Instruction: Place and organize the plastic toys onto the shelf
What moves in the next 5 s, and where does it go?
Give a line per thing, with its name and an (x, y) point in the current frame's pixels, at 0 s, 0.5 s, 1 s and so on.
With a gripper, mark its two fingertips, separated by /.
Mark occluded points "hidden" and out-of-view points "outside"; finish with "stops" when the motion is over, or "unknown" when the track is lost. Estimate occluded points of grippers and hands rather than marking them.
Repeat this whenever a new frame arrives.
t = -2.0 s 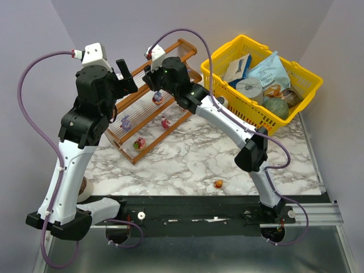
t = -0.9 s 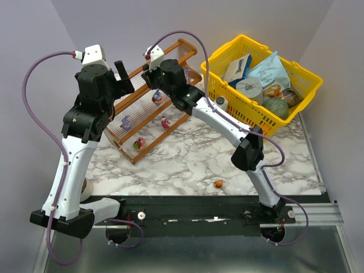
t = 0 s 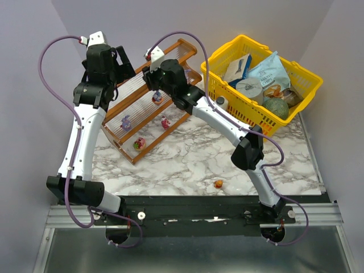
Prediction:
orange bear toy: (218, 184) (218, 184) (218, 184) (218, 184) (218, 184) (218, 184) (218, 184) (210, 178) (199, 165) stops
robot's left gripper: (108, 75)/(128, 67) (108, 75)/(129, 67) (109, 74)/(130, 67) (111, 77)/(132, 72) (124, 81)/(143, 77) (132, 84)/(151, 80) (137, 86)/(157, 85) (152, 100)/(170, 104) (157, 110)/(173, 118) (156, 111)/(172, 119) (166, 121)/(179, 132)
robot's right gripper: (144, 77)/(150, 72) (141, 79)/(153, 71) (142, 81)/(158, 69) (176, 88)/(194, 81) (204, 140)/(219, 137) (212, 173)/(227, 172) (213, 183)/(225, 184) (213, 181)/(213, 181) (197, 164)/(198, 163) (193, 166)/(203, 155) (198, 156)/(212, 147)

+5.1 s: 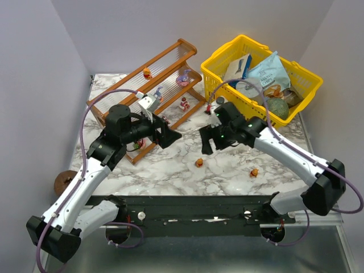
orange bear toy: (199, 163) (199, 163) (199, 162) (198, 160) (197, 154) (192, 132) hidden hidden hidden hidden hidden
robot's left gripper: (169, 123)/(182, 134) (193, 146)/(201, 156) (196, 153)/(203, 162) (200, 156)/(203, 160) (200, 151)/(202, 154) (188, 121)/(192, 122) (159, 88)/(165, 87) (114, 87)/(120, 85) (102, 100)/(107, 97) (98, 98)/(102, 93) (100, 101)/(103, 96)
robot's right gripper: (203, 151)/(218, 145) (221, 133)/(239, 136) (225, 133)/(243, 137) (227, 133)/(245, 137) (227, 134)/(245, 137) (226, 130)/(244, 133) (225, 128)/(242, 132) (222, 128)/(239, 131) (221, 128)/(238, 130) (221, 132)/(237, 134) (221, 133)/(237, 135)

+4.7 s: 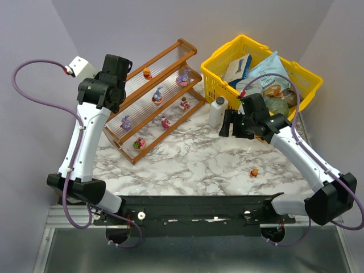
robot's left gripper: (99, 99)/(103, 94) (100, 100)/(103, 96) (100, 102)/(105, 95) (96, 103)/(109, 89) (93, 96)/(113, 81) (123, 72)/(144, 65) (141, 68)/(155, 65) (142, 69)/(152, 67) (144, 71)/(149, 71) stops

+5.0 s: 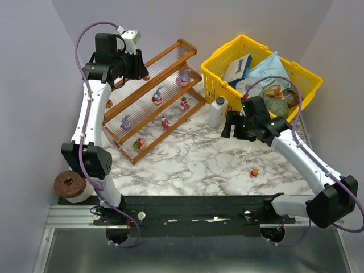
orange bear toy: (254, 172) (254, 172) (254, 172) (254, 172) (254, 172) (254, 172) (254, 172) (251, 170) (236, 168) (222, 163) (211, 159)
robot's left gripper: (143, 72)/(148, 73) (142, 74)/(151, 76) (135, 71)/(151, 74) (131, 57)/(152, 64) (190, 96)/(205, 110) (196, 101)/(211, 115) (194, 102)/(209, 116) (189, 104)/(205, 118) (186, 104)/(202, 118) (173, 98)/(193, 110) (170, 98)/(190, 108)
robot's right gripper: (223, 134)/(240, 136) (223, 134)/(239, 136) (223, 134)/(239, 136) (235, 133)/(253, 138) (250, 144)/(267, 155) (249, 165)/(263, 176) (249, 168)/(258, 175) (252, 169)/(254, 171) (236, 168)/(238, 169) (211, 160)/(214, 160) (202, 159)/(216, 156)

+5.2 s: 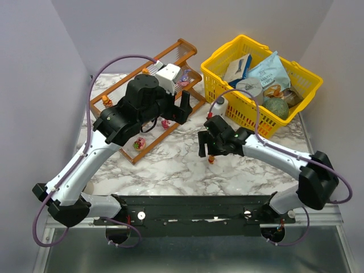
orange bear toy: (212, 159) (212, 159) (212, 159) (211, 159) (212, 156) (214, 143) hidden hidden (174, 86) (175, 98) (177, 99)
robot's left gripper: (172, 100)/(192, 109) (192, 140)/(208, 145) (204, 152)/(217, 156) (207, 156)/(217, 159) (211, 156)/(214, 156) (209, 131)/(212, 133) (180, 74)/(184, 76) (164, 66)/(168, 68) (172, 82)/(175, 83) (173, 95)/(176, 96) (175, 97)/(178, 98)
robot's right gripper: (200, 154)/(216, 152) (238, 138)/(255, 144) (243, 144)/(260, 150) (245, 146)/(262, 152) (246, 147)/(263, 153) (246, 145)/(263, 151) (243, 136)/(260, 141) (220, 117)/(236, 115) (185, 98)/(197, 79) (169, 108)/(176, 88) (166, 105)/(172, 89)

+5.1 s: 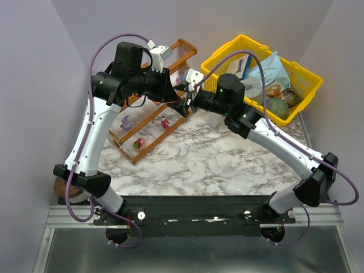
orange bear toy: (177, 100) (176, 99) (176, 98) (177, 98) (178, 97) (177, 96) (175, 79) (175, 53) (177, 50) (174, 52) (177, 51)
robot's left gripper: (175, 97)/(178, 98) (174, 97)/(177, 98) (173, 96)/(177, 98) (173, 96)/(176, 98) (172, 96)/(176, 97) (168, 92)/(178, 95) (144, 69)/(165, 70) (130, 79)/(152, 77) (127, 81)/(150, 81) stops
robot's right gripper: (166, 105)/(172, 88) (168, 104)/(173, 90) (169, 103)/(172, 95) (168, 104)/(174, 91) (169, 101)/(173, 93) (170, 100)/(173, 93) (168, 85)/(173, 79) (167, 55)/(173, 51) (171, 53)/(176, 50) (169, 55)/(174, 52) (172, 54)/(177, 51)

